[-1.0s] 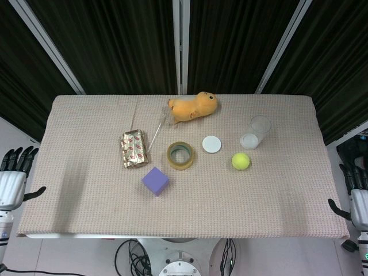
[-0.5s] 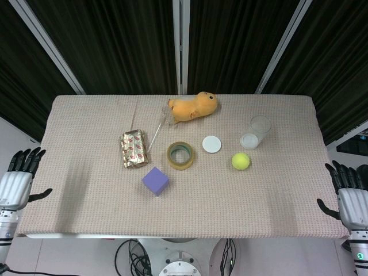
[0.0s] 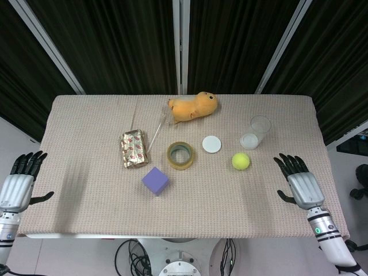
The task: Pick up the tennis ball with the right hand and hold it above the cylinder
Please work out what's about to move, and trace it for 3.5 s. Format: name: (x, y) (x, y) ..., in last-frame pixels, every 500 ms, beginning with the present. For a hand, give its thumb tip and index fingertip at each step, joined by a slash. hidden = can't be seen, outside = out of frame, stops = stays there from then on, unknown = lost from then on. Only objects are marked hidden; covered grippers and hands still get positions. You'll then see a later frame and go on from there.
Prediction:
yellow tennis ball: (240, 161) (240, 161) (240, 161) (242, 158) (256, 135) (267, 120) (260, 124) (251, 139)
left hand: (53, 193)/(47, 154) (52, 193)/(45, 154) (50, 192)/(43, 154) (50, 193)/(41, 154) (51, 193)/(42, 154) (51, 193)/(44, 155) (51, 193)/(43, 155) (48, 191)/(39, 154)
right hand: (278, 191)/(274, 158) (247, 177)/(240, 149) (243, 173)/(236, 148) (244, 167)/(239, 148) (256, 147)/(255, 124) (267, 131)/(267, 109) (262, 134)/(263, 106) (285, 141)/(293, 108)

